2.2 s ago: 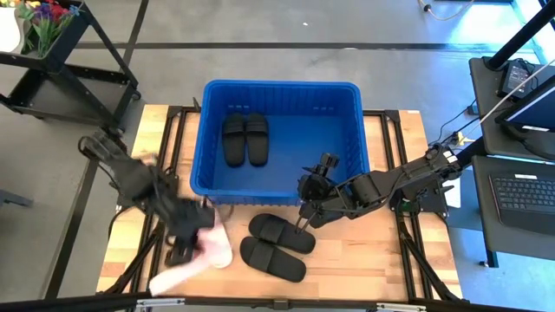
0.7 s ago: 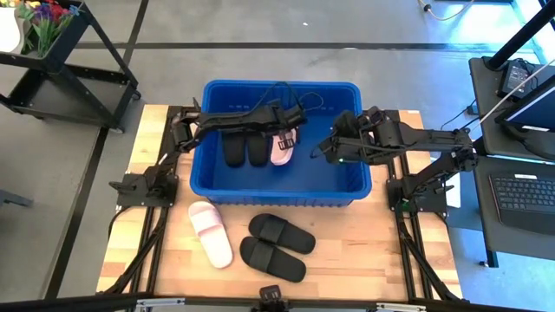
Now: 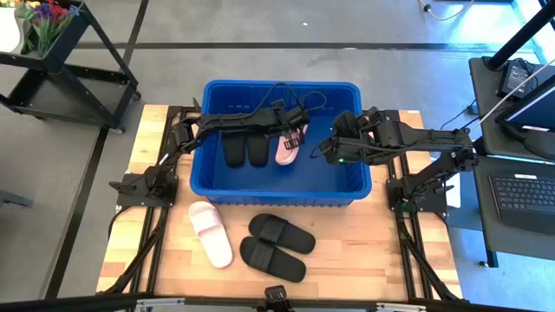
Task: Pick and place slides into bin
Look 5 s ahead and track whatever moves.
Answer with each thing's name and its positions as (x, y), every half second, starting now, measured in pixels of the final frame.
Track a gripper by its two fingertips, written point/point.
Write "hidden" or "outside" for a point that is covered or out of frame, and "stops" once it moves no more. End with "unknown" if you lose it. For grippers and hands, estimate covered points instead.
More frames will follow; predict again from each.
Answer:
pink slide sandal: (292, 140) (301, 145) (307, 132) (300, 132) (300, 138) (300, 144) (300, 144) (302, 141) (300, 138) (301, 141) (304, 142)
left gripper: (295, 141)/(293, 134) (301, 146)/(300, 139) (307, 135)/(307, 129) (303, 134)/(302, 128) (305, 140)/(303, 134) stops
right gripper: (328, 160)/(330, 141) (328, 160)/(330, 141) (327, 160)/(329, 141) (326, 160)/(328, 141) (325, 160)/(327, 141) (325, 160)/(326, 141) (324, 160)/(326, 141) (322, 163)/(324, 144) (318, 167)/(321, 148) stops

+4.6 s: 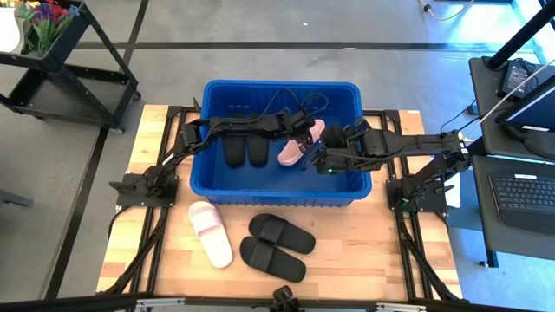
left gripper: (306, 143)/(304, 137) (304, 144)/(303, 137) (300, 147)/(297, 138) (292, 142)/(291, 131) (270, 136)/(270, 122) (237, 148)/(240, 134) (230, 150)/(233, 134) stops
right gripper: (317, 168)/(320, 149) (318, 169)/(320, 150) (318, 172)/(321, 153) (321, 167)/(321, 148) (314, 153)/(315, 136) (298, 150)/(310, 138) (293, 151)/(304, 139) (294, 149)/(305, 139) (296, 147)/(306, 139) stops

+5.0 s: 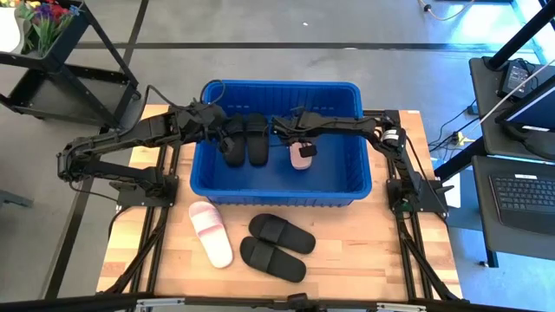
pink slide sandal: (211, 234) (211, 234) (211, 234) (211, 234) (211, 234) (211, 234) (208, 233) (206, 235) (205, 237) (205, 249) (208, 236)
left gripper: (229, 150)/(232, 134) (229, 150)/(232, 134) (229, 150)/(232, 135) (228, 158)/(232, 143) (221, 191)/(232, 180) (200, 229)/(211, 218) (200, 229)/(210, 219) (200, 229)/(208, 221) (200, 229)/(205, 224) (202, 235)/(206, 231) (199, 223)/(202, 218)
right gripper: (297, 143)/(306, 138) (297, 143)/(306, 138) (295, 145)/(306, 138) (291, 155)/(301, 144) (292, 195)/(294, 175) (283, 246)/(285, 225) (272, 246)/(276, 225) (267, 245)/(272, 224) (267, 245)/(272, 224) (270, 244)/(275, 223) (277, 239)/(281, 218)

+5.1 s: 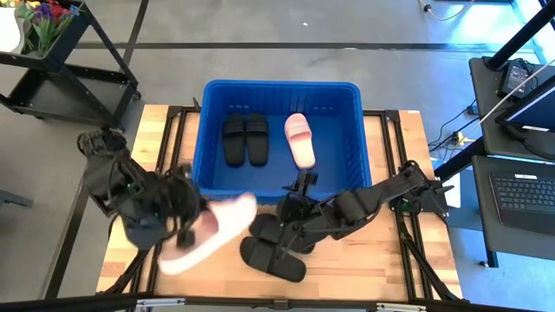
pink slide sandal: (208, 233) (237, 191) (266, 148) (273, 139) (273, 139) (274, 139) (275, 139) (276, 139) stops
left gripper: (199, 220)/(201, 215) (227, 187)/(230, 183) (256, 155)/(258, 150) (263, 148)/(264, 144) (264, 148)/(265, 143) (265, 147)/(266, 143) (265, 147)/(267, 143) (266, 147)/(267, 143) (266, 147)/(268, 143) (267, 149)/(270, 142) (268, 154)/(272, 138)
right gripper: (278, 238)/(283, 218) (281, 210)/(286, 189) (284, 181)/(290, 160) (281, 171)/(288, 151) (276, 166)/(284, 146) (271, 161)/(280, 141) (272, 160)/(280, 142) (274, 157)/(279, 145) (276, 154)/(279, 148) stops

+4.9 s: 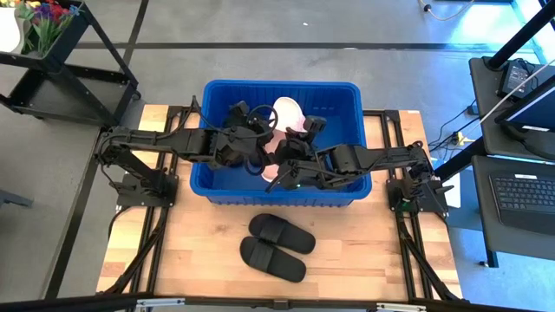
pink slide sandal: (280, 140) (280, 140) (283, 140) (301, 142) (318, 135) (321, 139) (325, 142) (328, 145) stops
left gripper: (268, 153)/(272, 139) (268, 154)/(272, 138) (267, 158)/(275, 139) (252, 166)/(257, 144) (224, 162)/(229, 143) (213, 160)/(217, 142) (214, 152)/(217, 135) (214, 148)/(219, 131) stops
right gripper: (277, 153)/(279, 148) (277, 153)/(279, 148) (279, 153)/(281, 148) (297, 148)/(299, 143) (314, 138)/(316, 133) (320, 137)/(322, 132) (325, 139)/(326, 134) (328, 142)/(330, 136) (328, 144)/(332, 137) (325, 145)/(332, 137) (322, 145)/(329, 138)

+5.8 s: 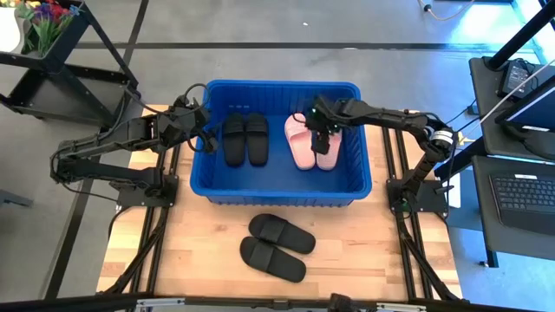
right gripper: (317, 144)/(323, 139) (306, 142)/(312, 136) (302, 142)/(308, 137) (302, 142)/(308, 137) (305, 143)/(311, 138) (306, 145)/(312, 139) (306, 147)/(312, 140) (307, 158)/(311, 148) (301, 206)/(304, 191) (282, 240)/(288, 223) (272, 240)/(279, 224)

